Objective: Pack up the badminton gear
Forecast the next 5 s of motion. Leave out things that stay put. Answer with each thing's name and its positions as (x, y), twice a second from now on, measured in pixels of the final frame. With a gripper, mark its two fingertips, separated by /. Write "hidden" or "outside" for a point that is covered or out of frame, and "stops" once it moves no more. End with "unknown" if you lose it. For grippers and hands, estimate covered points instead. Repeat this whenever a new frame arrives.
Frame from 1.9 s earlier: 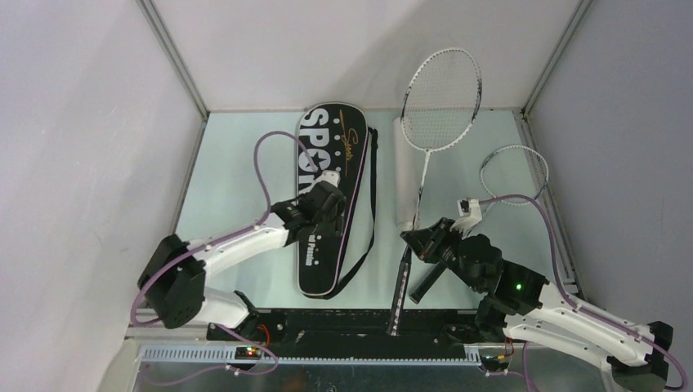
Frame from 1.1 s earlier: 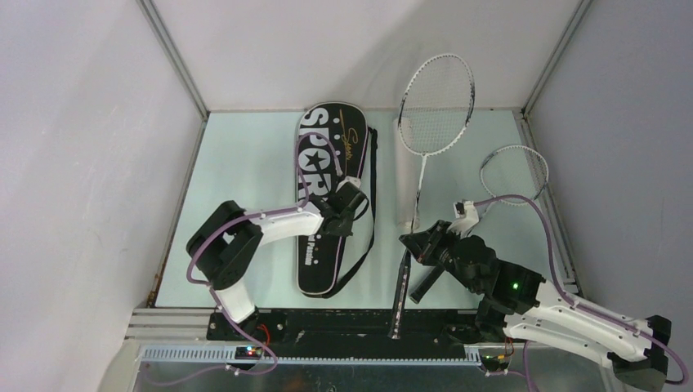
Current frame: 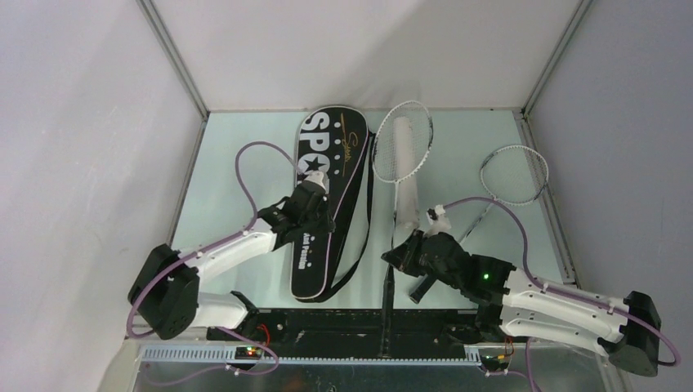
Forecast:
black racket bag: (329, 195) (329, 197) (328, 199) (327, 200) (326, 202) (327, 204) (329, 204) (331, 203) (330, 203) (324, 209) (323, 210)
white racket with patterned grip: (395, 214) (385, 233) (373, 245) (362, 257) (351, 248) (344, 240) hidden hidden hidden hidden hidden
robot's left gripper: (334, 224)/(334, 224) (330, 219)/(330, 219) (330, 219)/(330, 219) (333, 226)/(333, 226) (335, 229)/(335, 229) (334, 237)/(334, 237) (336, 239)/(336, 239) (337, 234)/(337, 234) (333, 230)/(333, 230) (317, 235)/(333, 230) (291, 215)/(321, 214)
robot's right gripper: (385, 256)/(385, 256) (377, 270)/(377, 270) (369, 283)/(369, 283) (362, 291)/(362, 291) (349, 285)/(349, 285) (337, 259)/(337, 259) (333, 233)/(333, 233) (327, 225)/(327, 225) (322, 221)/(329, 222) (343, 215)/(356, 218) (409, 218)/(421, 227)

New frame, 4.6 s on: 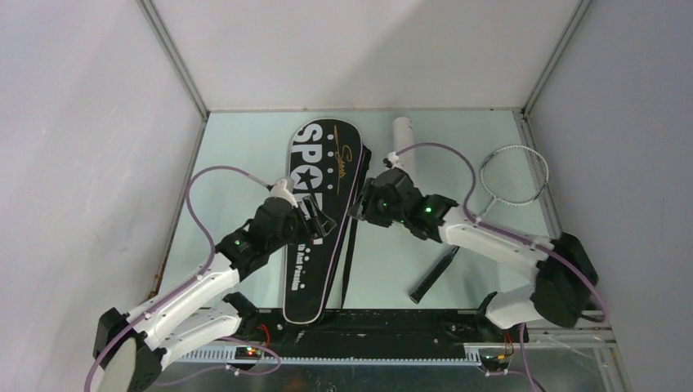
white racket with black grip: (484, 213) (484, 213) (484, 213) (484, 213) (483, 212) (480, 212) (477, 211) (473, 210) (471, 210) (465, 208) (453, 207)
robot's left gripper: (314, 228)/(334, 223) (288, 211)/(319, 214) (276, 213)/(307, 223) (283, 218)/(313, 230) (315, 224)/(340, 240) (358, 246)/(381, 266) (386, 252)/(408, 279) (394, 261)/(414, 287) (403, 267)/(416, 284) (406, 264)/(413, 270) (398, 263)/(405, 269)
robot's right gripper: (350, 211)/(363, 215) (427, 222)/(437, 232) (462, 241)/(471, 251) (455, 247)/(463, 256) (451, 246)/(457, 253) (453, 246)/(454, 247) (450, 243)/(451, 244) (447, 240)/(448, 241) (445, 237)/(446, 238) (434, 223)/(442, 232) (434, 213)/(439, 222)

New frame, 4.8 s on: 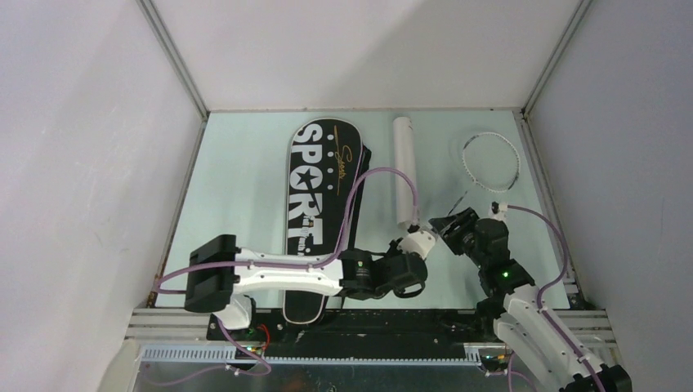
white racket with black grip: (455, 207) (449, 207) (446, 207) (449, 194) (444, 183) (419, 192) (407, 207) (405, 220) (398, 237) (389, 250) (376, 253)
robot's left gripper: (401, 263)/(408, 269) (396, 265)/(403, 270) (397, 267)/(404, 272) (397, 266)/(405, 271) (380, 247)/(403, 261) (325, 227)/(348, 235) (319, 245)/(342, 255) (333, 252)/(333, 252) (335, 241)/(335, 241) stops
robot's right gripper: (432, 220)/(439, 229) (432, 210)/(437, 220) (432, 211)/(434, 219) (434, 212)/(434, 212) (435, 210)/(435, 210) (410, 222)/(410, 222) (402, 237)/(402, 237) (401, 244)/(401, 244) (400, 267)/(400, 267) (390, 274)/(390, 274) (379, 281)/(379, 281)

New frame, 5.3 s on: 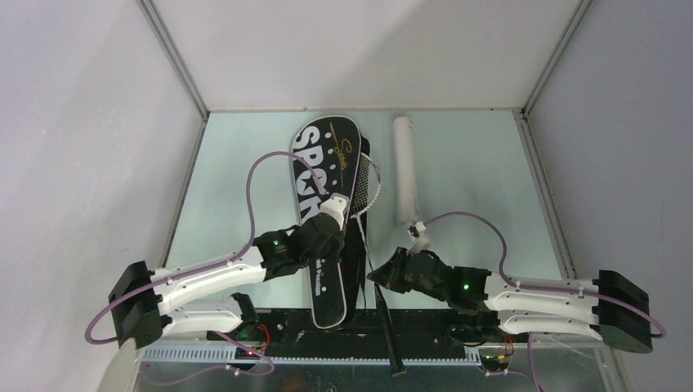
black racket bag: (330, 213) (330, 217) (329, 219) (329, 220) (327, 220) (325, 221) (323, 224) (323, 224) (317, 223) (321, 214) (329, 208)
robot's left gripper: (343, 243)/(343, 243) (345, 249)/(345, 249) (342, 249)/(342, 249) (344, 251)/(344, 251) (341, 248)/(341, 248) (330, 248)/(346, 250) (307, 228)/(333, 233) (292, 222)/(321, 232) (291, 222)/(320, 232) (266, 210)/(299, 206) (230, 195)/(257, 175)
robot's right gripper: (370, 276)/(370, 276) (355, 255)/(355, 255) (346, 244)/(346, 244) (337, 236)/(337, 236) (331, 236)/(331, 236) (334, 227)/(351, 232) (344, 220)/(363, 225) (338, 231)/(356, 236) (337, 233)/(339, 233) (333, 221)/(333, 221) (339, 200)/(339, 200)

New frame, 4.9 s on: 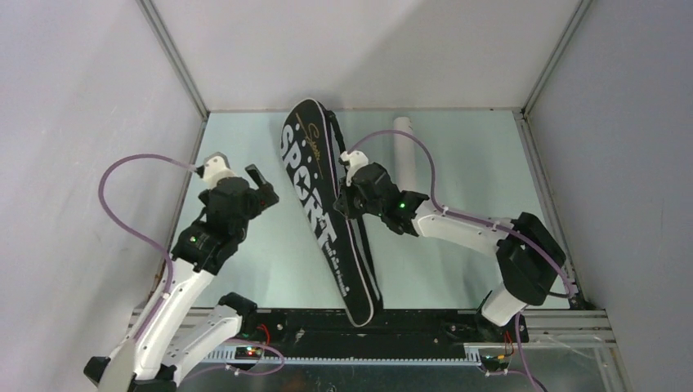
black racket bag: (328, 206) (330, 216) (328, 232) (335, 236) (337, 236) (337, 236) (337, 236) (338, 236) (337, 238) (336, 243) (333, 246)
robot's left gripper: (240, 201)/(269, 185) (203, 176)/(221, 146) (215, 170)/(229, 143) (226, 166)/(237, 142) (237, 165)/(242, 154) (240, 159)/(240, 159) (240, 161)/(240, 161) (240, 163)/(240, 163) (240, 165)/(240, 165) stops
robot's right gripper: (336, 204)/(336, 204) (332, 221)/(332, 221) (331, 240)/(331, 240) (339, 246)/(339, 246) (342, 245)/(342, 245) (329, 254)/(337, 237) (340, 224)/(354, 210) (343, 221)/(351, 215) (325, 231)/(325, 231) (293, 281)/(293, 281) (282, 293)/(282, 293)

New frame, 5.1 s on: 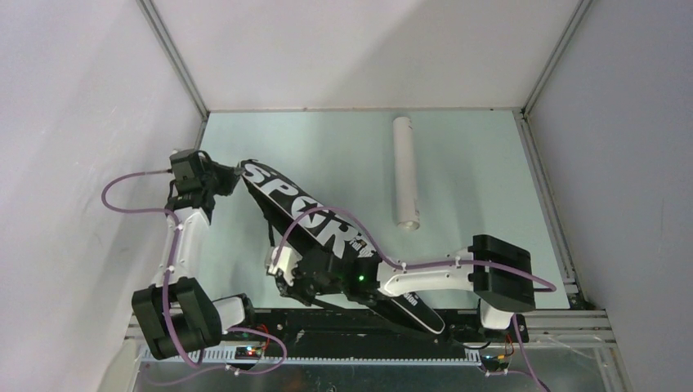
black racket bag: (332, 247) (335, 250) (338, 254) (339, 257) (339, 260) (339, 262) stops
robot's left gripper: (242, 170)/(242, 170) (244, 173)/(244, 173) (244, 176)/(244, 176) (246, 179)/(246, 179) (244, 182)/(244, 182) (243, 183)/(243, 183) (242, 185)/(242, 185) (241, 185)/(241, 185) (244, 188)/(244, 188) (240, 191)/(240, 191) (238, 190)/(238, 190)
robot's right gripper: (282, 292)/(282, 292) (283, 257)/(287, 250) (285, 210)/(290, 203) (272, 216)/(274, 207) (262, 210)/(264, 199) (260, 209)/(261, 198) (258, 207)/(258, 202) (256, 204)/(256, 204) (264, 209)/(264, 209) (270, 220)/(270, 220) (268, 221)/(269, 216)

